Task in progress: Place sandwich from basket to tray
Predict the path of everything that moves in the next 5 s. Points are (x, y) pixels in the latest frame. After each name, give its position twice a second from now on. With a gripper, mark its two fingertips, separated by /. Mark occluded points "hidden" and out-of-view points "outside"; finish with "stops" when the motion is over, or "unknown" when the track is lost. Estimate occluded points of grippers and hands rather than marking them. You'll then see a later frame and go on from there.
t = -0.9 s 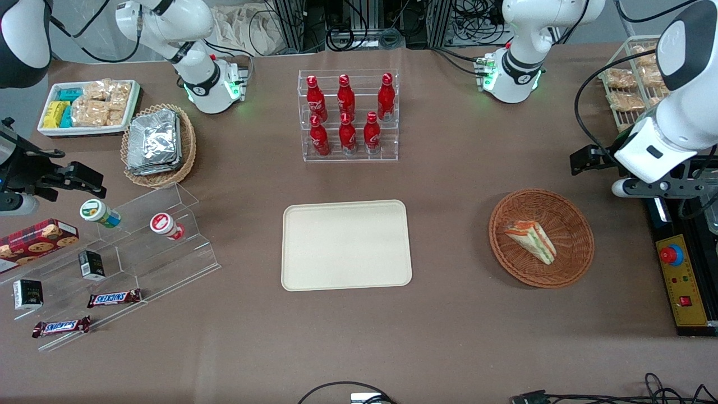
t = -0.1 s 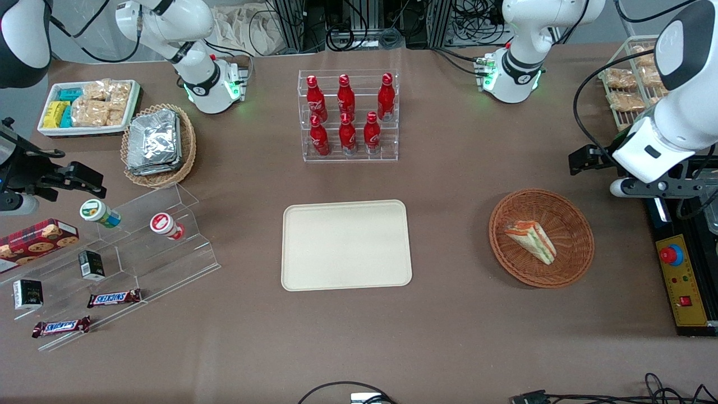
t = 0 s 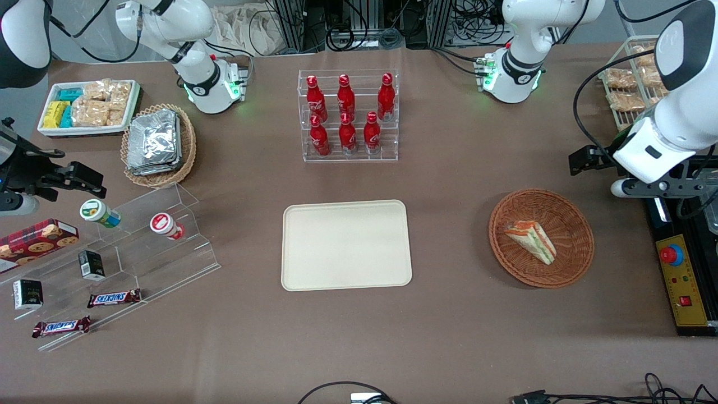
triangular sandwich: (533, 240) (533, 240) (533, 240) (533, 240) (533, 240) (533, 239) (535, 234) (515, 226) (460, 225) (426, 230) (409, 236)
gripper: (573, 171)/(617, 171) (573, 184)/(609, 167) (561, 211)/(587, 187) (547, 238)/(570, 215) (532, 247)/(552, 225) (524, 245)/(538, 229) (533, 236)/(539, 230) (507, 225)/(514, 222) (450, 220)/(458, 221) (410, 223)/(416, 224) (398, 232)/(404, 233)

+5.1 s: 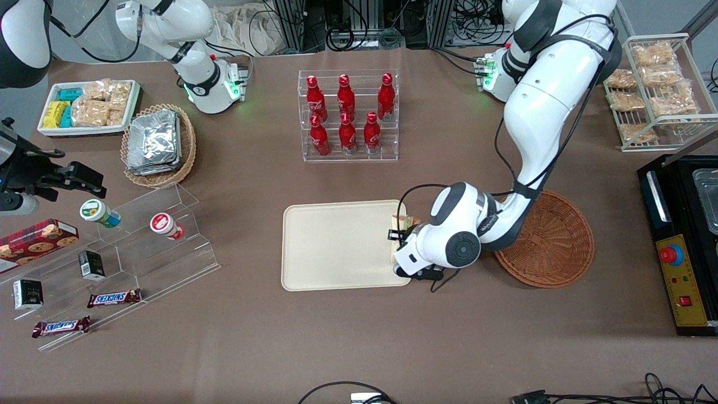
gripper: (397, 234)/(403, 235) (395, 238)/(403, 239) (392, 244)/(420, 248) (414, 247)/(446, 251) (532, 223)/(572, 229) (594, 166)/(640, 170) (568, 163)/(611, 167) stops

